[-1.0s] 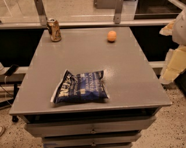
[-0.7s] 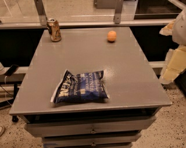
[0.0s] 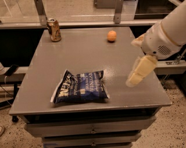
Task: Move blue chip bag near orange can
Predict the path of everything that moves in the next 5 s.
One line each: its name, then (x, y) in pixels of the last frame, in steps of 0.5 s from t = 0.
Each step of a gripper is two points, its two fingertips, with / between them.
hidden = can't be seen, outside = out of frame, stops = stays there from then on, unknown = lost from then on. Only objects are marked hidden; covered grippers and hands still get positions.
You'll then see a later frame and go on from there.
blue chip bag: (80, 87) (80, 87) (80, 87) (80, 88) (80, 92) (82, 87) (83, 79) (90, 65) (96, 57) (89, 52) (81, 47)
robot gripper: (128, 85)/(132, 43) (103, 88)/(108, 49) (86, 95)/(91, 55) (82, 101)/(85, 64) (81, 98)/(83, 76) (82, 89)/(83, 76) (83, 75)/(85, 69) (89, 60)/(91, 53) (96, 51)/(98, 45) (89, 46)/(91, 41) (81, 42)/(83, 37)

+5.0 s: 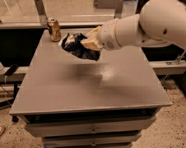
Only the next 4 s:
blue chip bag: (81, 47) (71, 45) (64, 41) (64, 41) (65, 40) (66, 40) (66, 40) (68, 39) (68, 39)
robot gripper: (81, 42)/(83, 37) (71, 41)/(73, 36) (64, 38)/(65, 33) (64, 37)/(65, 32) (65, 37)/(65, 32) (65, 39)/(65, 32) (65, 46)/(65, 30) (66, 55)/(68, 23) (65, 58)/(70, 20)

